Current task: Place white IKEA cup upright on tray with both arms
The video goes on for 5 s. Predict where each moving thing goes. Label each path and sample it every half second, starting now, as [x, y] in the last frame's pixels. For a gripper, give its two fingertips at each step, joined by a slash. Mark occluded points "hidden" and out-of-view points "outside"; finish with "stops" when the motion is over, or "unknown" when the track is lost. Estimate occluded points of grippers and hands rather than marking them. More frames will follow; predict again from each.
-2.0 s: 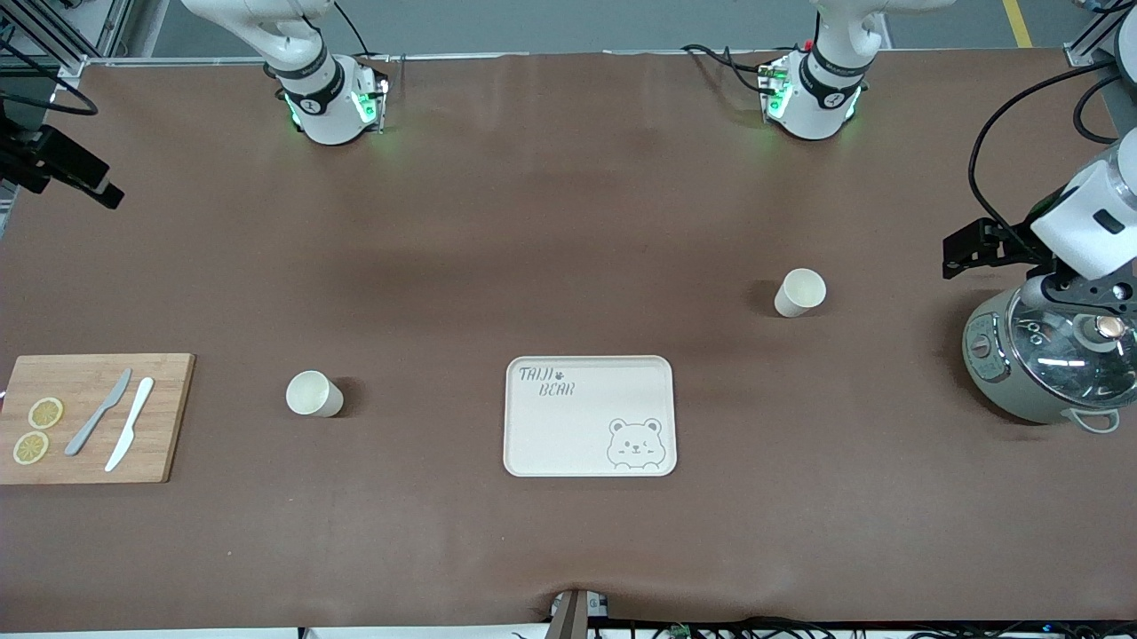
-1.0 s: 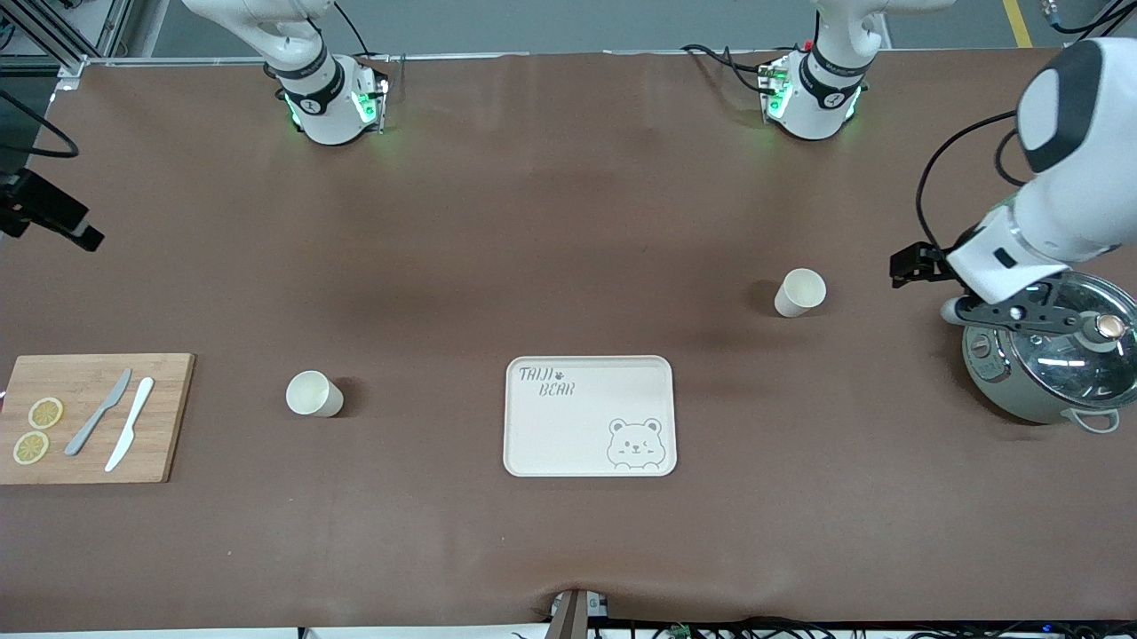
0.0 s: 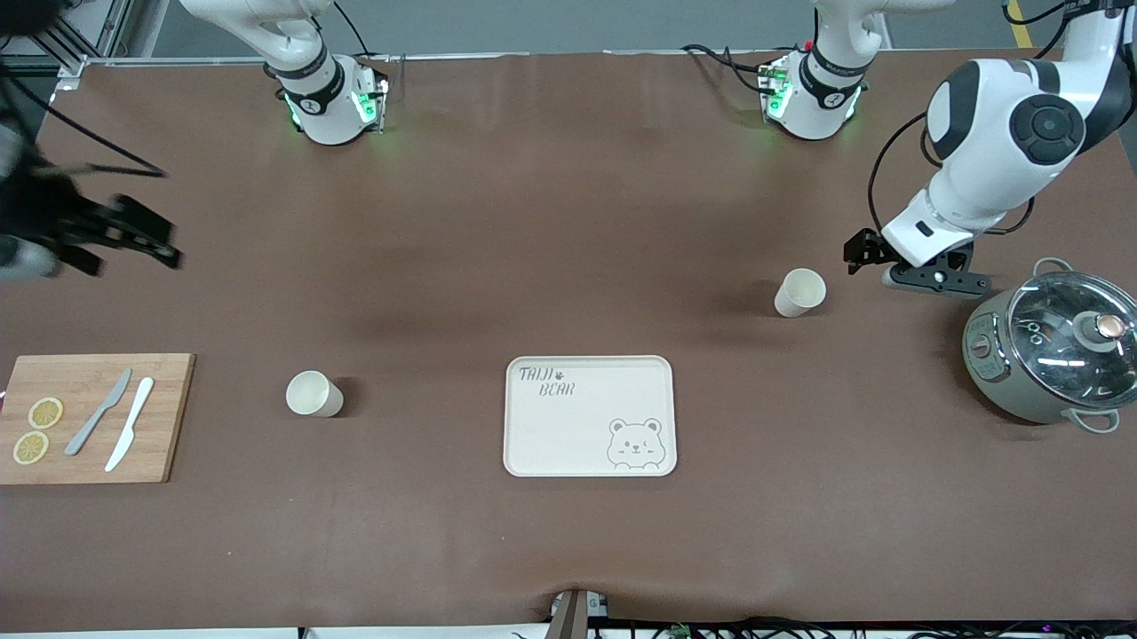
white cup: [799, 293] [799, 293] [799, 293] [799, 293] [799, 293] [799, 293] [799, 293] [801, 303] [795, 312] [754, 326] [696, 348]
robot's left gripper: [852, 271]/[908, 279] [839, 273]/[893, 280] [826, 272]/[876, 280] [815, 285]/[864, 292] [799, 295]/[845, 302] [797, 297]/[839, 302] [805, 300]/[813, 301] [809, 305]/[811, 305] [810, 319]/[812, 319] [778, 328]/[780, 328] [708, 351]/[710, 351]
robot's right gripper: [103, 270]/[176, 263] [179, 395]/[244, 385] [169, 420]/[228, 407] [203, 418]/[258, 405] [226, 427]/[278, 414] [237, 425]/[287, 410] [244, 415]/[293, 401] [255, 411]/[303, 397] [265, 416]/[312, 400] [278, 413]/[314, 401] [297, 408]/[299, 407]

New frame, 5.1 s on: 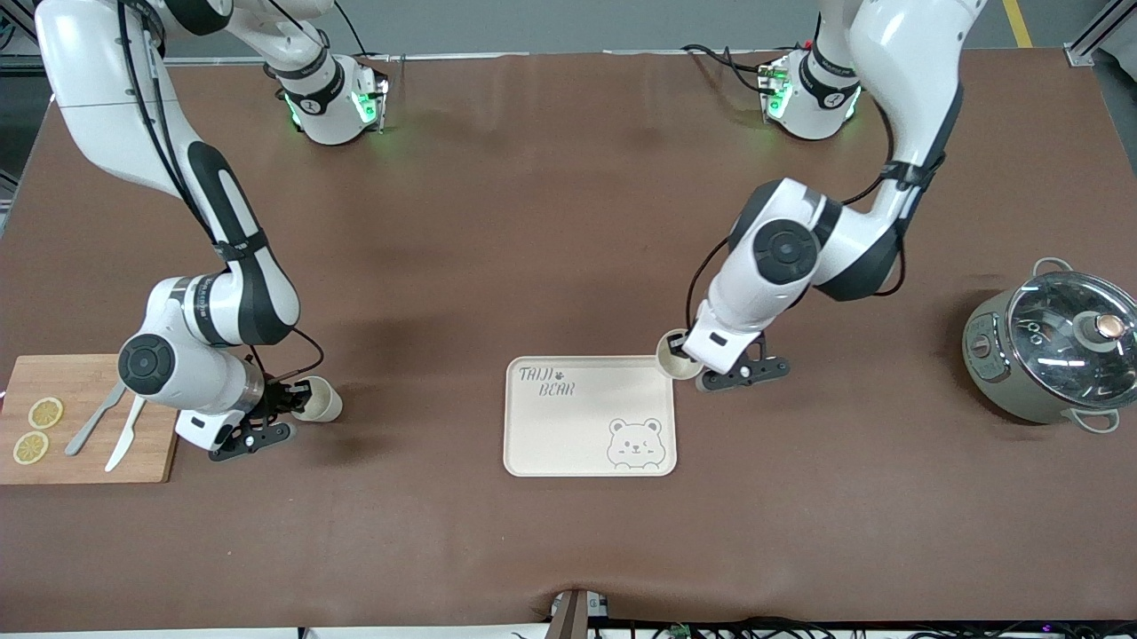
white cup: [316, 399] [332, 407] [399, 406] [473, 404] [524, 405] [538, 411] stops
white cup: [679, 355] [648, 374] [644, 377] [643, 378] [643, 379] [642, 382] stops
robot's left gripper: [693, 356]/[695, 356] [659, 376]/[661, 375] [658, 376]/[660, 376] [657, 375]/[658, 375] [658, 380]/[660, 379] [656, 385]/[658, 385] [652, 390]/[654, 390] [650, 393]/[652, 392] [636, 396]/[668, 388] [629, 398]/[675, 386] [636, 395]/[684, 380]
robot's right gripper: [297, 408]/[299, 407] [310, 415]/[312, 415] [368, 404]/[370, 404] [474, 392]/[476, 393] [511, 405]/[513, 406] [522, 407]/[524, 407] [522, 406]/[524, 407] [502, 408]/[535, 414] [464, 385]/[517, 395] [350, 322]/[412, 327] [205, 257]/[272, 256]

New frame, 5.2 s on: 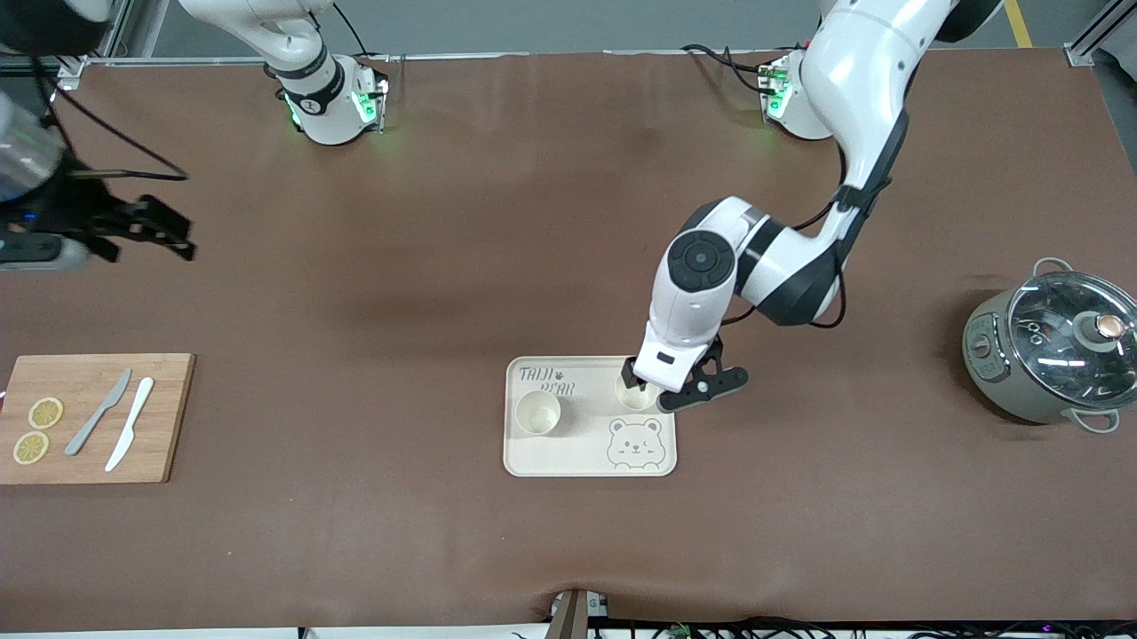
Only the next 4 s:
robot's left gripper: [642, 385]/[692, 368] [731, 391]/[785, 369] [866, 402]/[924, 386] [914, 378]/[978, 370] [886, 303]/[959, 302] [902, 228]/[980, 233] [959, 246]/[1037, 253] [949, 262]/[1022, 270] [949, 262]/[1022, 270]
robot's right gripper: [119, 257]/[189, 255] [47, 267]/[119, 265] [47, 265]/[122, 262] [29, 263]/[103, 262] stops

